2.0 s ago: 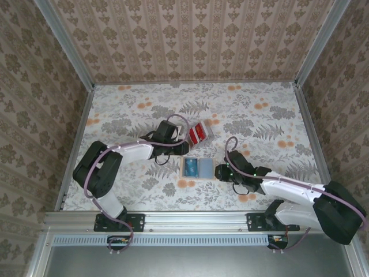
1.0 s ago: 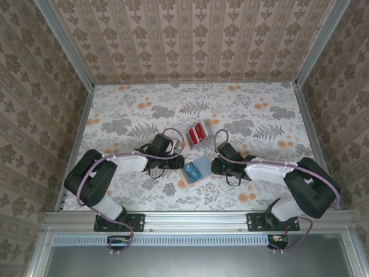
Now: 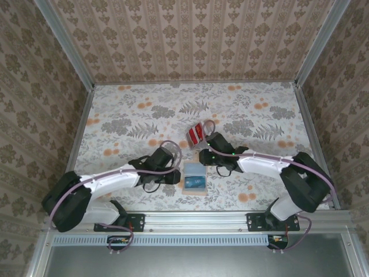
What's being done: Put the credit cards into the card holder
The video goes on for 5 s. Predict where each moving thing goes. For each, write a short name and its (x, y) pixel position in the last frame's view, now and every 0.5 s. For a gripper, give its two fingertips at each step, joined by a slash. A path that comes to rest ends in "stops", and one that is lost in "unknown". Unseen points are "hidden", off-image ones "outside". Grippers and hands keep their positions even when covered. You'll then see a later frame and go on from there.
robot's left gripper: (173, 177)/(178, 178) (182, 181)/(186, 182) (184, 182)/(188, 183) (176, 170)/(180, 170) (173, 140)/(177, 140) (181, 135)/(185, 134) (185, 138)/(189, 137) (187, 140)/(191, 139) stops
robot's right gripper: (201, 157)/(205, 157) (207, 167)/(211, 167) (185, 157)/(189, 157) (190, 151)/(193, 151) (204, 136)/(208, 136) (208, 126)/(213, 126) (201, 128)/(208, 128) stops

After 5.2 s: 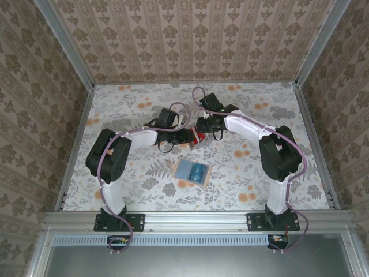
robot's left gripper: (189, 140)/(193, 139) (189, 140)/(193, 139) (186, 139)/(191, 138) (188, 130)/(192, 130) (194, 126)/(198, 126) (197, 118)/(199, 117) (199, 117)/(200, 115) (198, 117)/(200, 115) (202, 119)/(203, 117) (203, 119)/(203, 119) (202, 122)/(202, 121)
robot's right gripper: (200, 129)/(206, 128) (202, 127)/(205, 127) (205, 124)/(207, 124) (209, 121)/(210, 121) (211, 123)/(212, 123) (211, 120)/(212, 120) (207, 117)/(208, 117) (211, 115)/(212, 116) (205, 120)/(206, 121) (204, 121)/(207, 123) (207, 121)/(210, 123)

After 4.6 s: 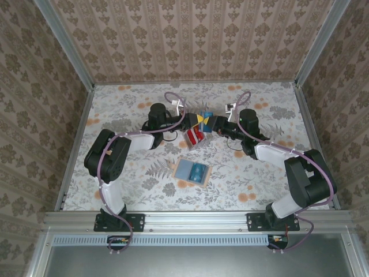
beige card holder with blue sleeves: (192, 172) (192, 172) (192, 172) (192, 172) (192, 172) (193, 169) (195, 163) stops
blue credit card: (206, 122) (205, 124) (204, 126) (203, 140) (195, 169) (199, 180) (203, 171) (202, 160) (200, 162) stops
robot's left gripper: (202, 120)/(202, 120) (202, 122)/(202, 122) (201, 123)/(201, 123) (187, 128)/(189, 127) (174, 146)/(177, 145) (173, 148)/(176, 148) (173, 149)/(176, 149) (176, 151)/(179, 151) (178, 157)/(181, 156) stops
robot's right gripper: (204, 121)/(207, 123) (207, 122)/(210, 124) (206, 127)/(206, 127) (206, 137)/(207, 137) (195, 169)/(195, 169) (201, 179)/(201, 179) (207, 170)/(208, 170) (204, 160)/(204, 160) (200, 162)/(200, 162) stops

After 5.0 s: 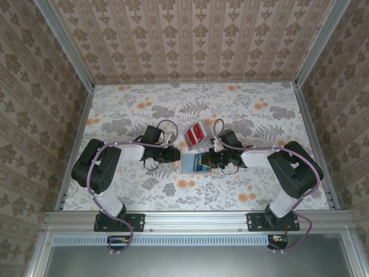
robot's right gripper: (200, 163)/(200, 163) (198, 163)/(199, 164) (198, 163)/(199, 164) (198, 163)/(199, 164) (197, 164)/(197, 164) (195, 164)/(196, 164) (196, 164)/(197, 164) (195, 164)/(196, 164) (197, 163)/(201, 164) (206, 163)/(211, 164) (205, 156)/(208, 156)

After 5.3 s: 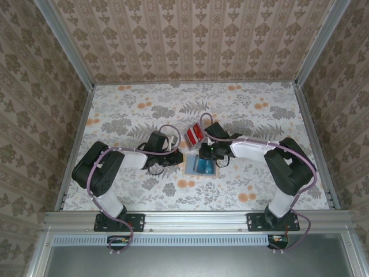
robot's right gripper: (201, 156)/(204, 156) (196, 156)/(199, 156) (198, 155)/(201, 155) (196, 155)/(199, 154) (194, 157)/(197, 157) (195, 152)/(198, 152) (195, 156)/(198, 155) (192, 155)/(195, 155) (203, 163)/(206, 163) (201, 166)/(204, 166) (197, 165)/(200, 165)

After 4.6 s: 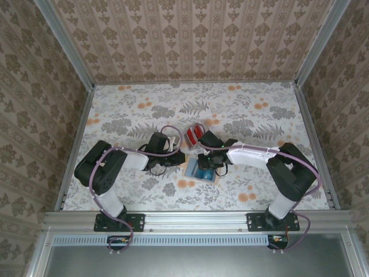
robot's left gripper: (186, 160)/(186, 160) (186, 160)/(186, 160) (187, 160)/(187, 160) (187, 160)/(187, 160) (186, 160)/(187, 160) (177, 166)/(183, 165) (179, 167)/(179, 167) (181, 159)/(181, 159) stops
robot's right gripper: (201, 166)/(204, 166) (197, 165)/(200, 165) (198, 167)/(201, 166) (195, 169)/(198, 168) (196, 168)/(199, 168) (201, 171)/(204, 170) (202, 171)/(205, 170) (197, 169)/(205, 169) (189, 167)/(197, 169) stops

